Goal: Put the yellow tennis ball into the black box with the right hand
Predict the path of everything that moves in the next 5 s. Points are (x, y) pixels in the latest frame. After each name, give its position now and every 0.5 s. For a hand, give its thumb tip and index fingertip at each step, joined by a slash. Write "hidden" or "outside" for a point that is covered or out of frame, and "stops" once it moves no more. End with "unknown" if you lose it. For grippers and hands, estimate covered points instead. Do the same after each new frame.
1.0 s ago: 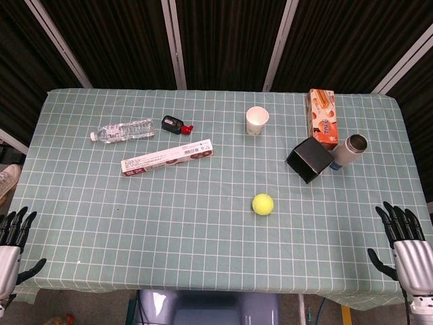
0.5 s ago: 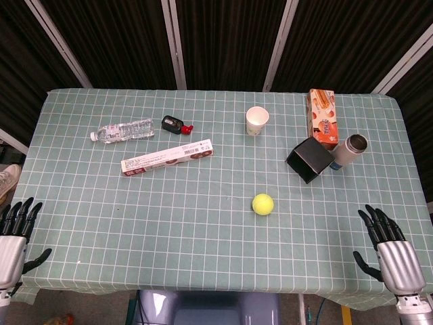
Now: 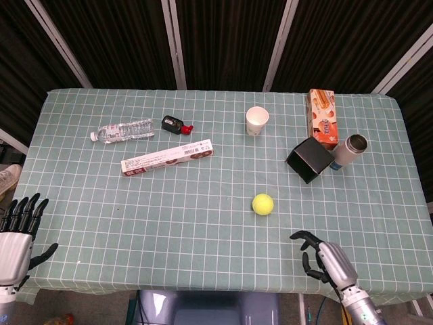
yellow tennis ball: (262, 204) (262, 204) (262, 204) (264, 203) (273, 194) (283, 188) (293, 183) (301, 177) (303, 172) (306, 162) (305, 164)
left robot hand: (57, 244)/(48, 199) (64, 241)/(59, 198) (63, 238)/(57, 194) (62, 236)/(56, 192) (63, 236)/(57, 192) (65, 235)/(59, 191) (65, 234)/(60, 190) (67, 234)/(62, 190) (68, 234)/(64, 190) (68, 235)/(65, 191) (67, 237)/(64, 193)
right robot hand: (304, 253)/(290, 238) (274, 249)/(257, 234) (265, 236)/(251, 215) (261, 239)/(251, 204) (260, 224)/(257, 192) (266, 214)/(266, 183) (276, 207)/(276, 177) (285, 199)/(281, 170) (292, 188)/(284, 166) (291, 187)/(282, 165) (289, 190)/(280, 165)

